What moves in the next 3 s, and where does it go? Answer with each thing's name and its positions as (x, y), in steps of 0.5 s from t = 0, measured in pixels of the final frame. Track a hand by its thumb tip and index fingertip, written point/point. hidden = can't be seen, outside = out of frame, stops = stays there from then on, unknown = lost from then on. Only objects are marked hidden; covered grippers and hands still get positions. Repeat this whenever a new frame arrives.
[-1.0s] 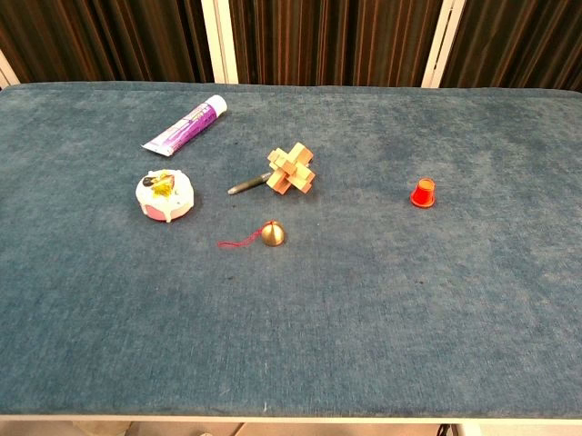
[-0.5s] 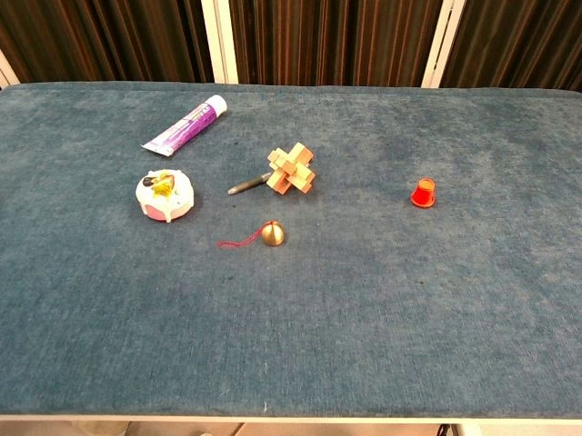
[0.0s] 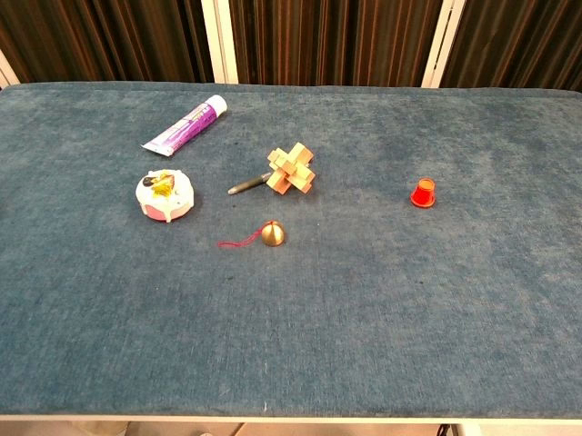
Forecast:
small red cup: (423, 193) (423, 193) (423, 193) (423, 193) (423, 193) (423, 191) (397, 135)
robot hand: outside (513, 210)/(486, 158) (465, 208)/(445, 173) (433, 208)/(417, 179) (423, 212)/(411, 190) (420, 207)/(413, 188) (394, 154)/(385, 133)

